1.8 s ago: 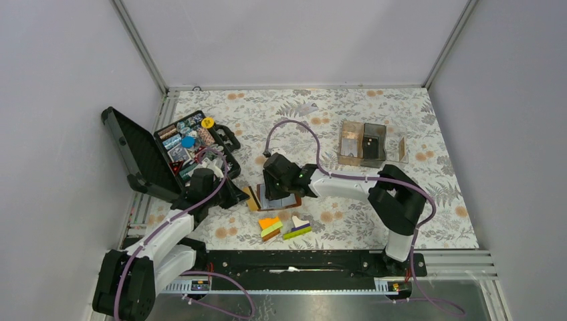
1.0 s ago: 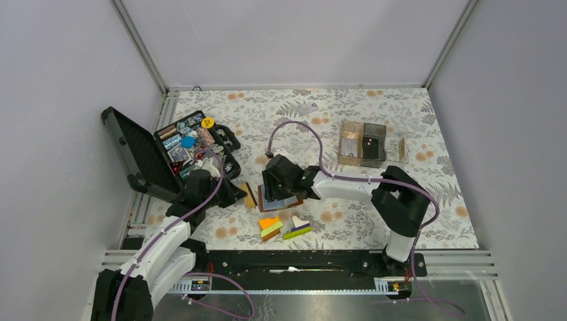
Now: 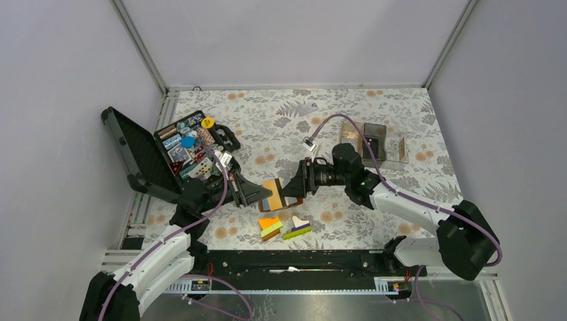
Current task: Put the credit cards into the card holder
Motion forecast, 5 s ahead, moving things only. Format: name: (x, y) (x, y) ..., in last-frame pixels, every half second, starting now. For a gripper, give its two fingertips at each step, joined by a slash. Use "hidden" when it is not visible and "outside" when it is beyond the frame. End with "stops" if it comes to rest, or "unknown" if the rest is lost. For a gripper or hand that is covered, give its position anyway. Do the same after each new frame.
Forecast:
gold card with black stripe: (275, 194) (277, 198) (279, 192) (282, 192) stops
robot's left gripper: (272, 191)/(272, 191) (274, 194)/(274, 194) (267, 190)/(275, 195) (246, 197)/(264, 191) (247, 202)/(263, 196) (251, 200)/(262, 196) (253, 198)/(262, 195) stops
robot's right gripper: (280, 193)/(284, 190) (276, 201)/(276, 201) (278, 194)/(278, 194) (287, 194)/(287, 194) stops

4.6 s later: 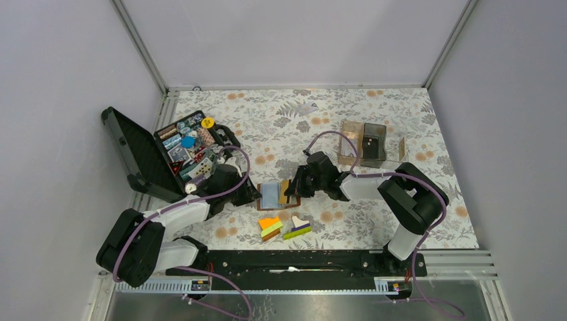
gold card with black stripe: (285, 192) (284, 193) (282, 194) (281, 195) (279, 198) stops
robot's right gripper: (285, 193)/(285, 193) (284, 194)/(284, 194) (282, 195)/(282, 195) (280, 197)/(280, 197) (278, 199)/(278, 199) (280, 202)/(280, 202) (280, 203)/(280, 203) (278, 202)/(278, 202) (275, 201)/(276, 202) (278, 197)/(286, 199) (282, 199)/(289, 200)

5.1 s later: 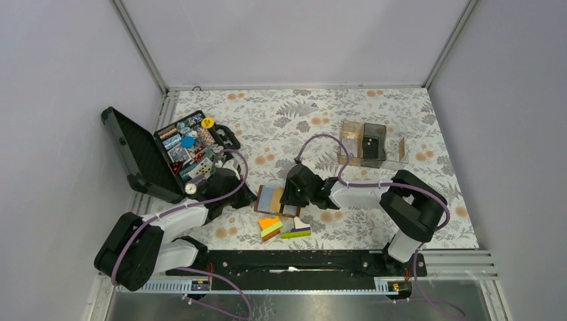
gold card with black stripe: (278, 201) (272, 199) (270, 199) (269, 198) stops
robot's left gripper: (256, 198)/(257, 198) (256, 198)/(257, 198) (256, 198)/(256, 198) (255, 197)/(256, 196) (252, 201)/(257, 199) (233, 194)/(253, 187) (208, 166)/(233, 161) (204, 168)/(230, 163) stops
robot's right gripper: (281, 201)/(287, 201) (274, 199)/(279, 200) (273, 198)/(278, 198) (273, 197)/(277, 198) (264, 190)/(276, 191) (295, 173)/(318, 170) (357, 150)/(379, 153) (393, 143)/(415, 149) (397, 150)/(416, 154) (404, 149)/(422, 152) (408, 149)/(417, 150)

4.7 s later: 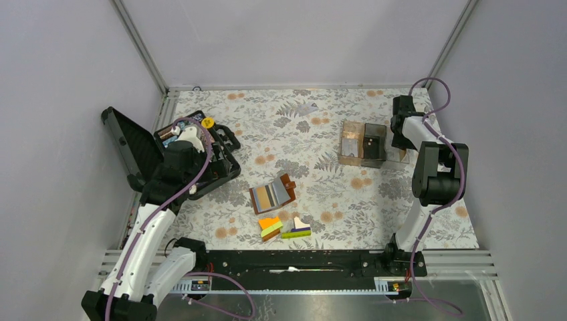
gold credit card: (402, 148) (404, 149) (405, 148) (401, 143) (373, 134) (304, 158) (272, 163) (252, 165) (231, 167) (210, 162) (204, 164)
robot's left gripper: (203, 168)/(229, 163) (204, 168)/(230, 164) (204, 168)/(230, 164) (207, 168)/(232, 164) (234, 189)/(250, 182) (258, 184)/(266, 179) (267, 174)/(269, 175) (269, 171)/(269, 171) (231, 169)/(232, 169) (210, 167)/(210, 167) (203, 167)/(204, 167)
robot's right gripper: (405, 149)/(420, 151) (408, 149)/(414, 150) (407, 146)/(407, 146) (404, 138)/(404, 138) (376, 134)/(376, 134) (309, 159)/(309, 159) (280, 167)/(280, 167) (276, 173)/(278, 172) (270, 176)/(285, 171) (252, 198)/(270, 190) (255, 204)/(274, 195)

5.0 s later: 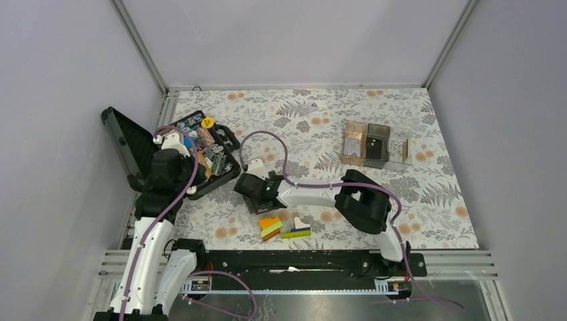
gold credit card: (204, 164) (204, 164) (204, 164) (205, 164) (210, 167) (224, 179) (246, 188) (244, 186) (241, 183) stops
robot's left gripper: (203, 168)/(204, 167) (203, 168)/(204, 168) (204, 168)/(205, 168) (204, 168)/(205, 168) (211, 169)/(212, 169) (226, 180)/(226, 180) (247, 191)/(247, 190) (241, 184)/(241, 184) stops
robot's right gripper: (255, 203)/(274, 195) (259, 198)/(277, 191) (260, 198)/(278, 192) (261, 196)/(278, 192) (264, 195)/(278, 192) (268, 195)/(281, 194) (269, 197)/(280, 197) (265, 194)/(282, 189) (270, 204)/(287, 195) (269, 205)/(285, 196) (271, 203)/(281, 199)

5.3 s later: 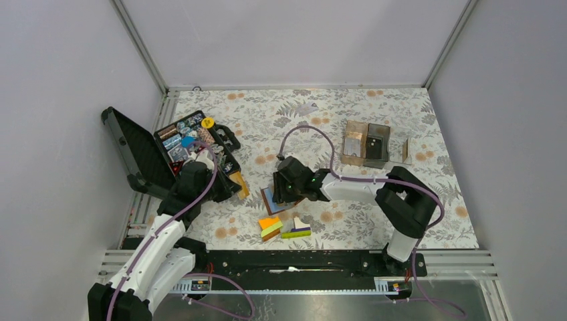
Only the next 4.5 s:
brown card holder with clear sleeves: (283, 196) (294, 194) (298, 193) stops
gold credit card: (239, 185) (248, 186) (266, 185) (283, 186) (288, 186) (289, 184) (294, 184) (299, 184) stops
robot's left gripper: (240, 187)/(240, 187) (249, 188)/(249, 188) (268, 188)/(268, 188) (286, 189)/(286, 189) (289, 186)/(290, 186) (291, 186)/(291, 186) (294, 185)/(294, 184) (302, 187)/(302, 187) stops
robot's right gripper: (274, 199)/(282, 198) (289, 193)/(294, 193) (297, 190)/(300, 191) (298, 190)/(304, 192) (302, 186)/(316, 186) (315, 187)/(326, 186) (318, 186)/(335, 185) (318, 185)/(336, 186) (312, 190)/(322, 190) (316, 193)/(320, 193)

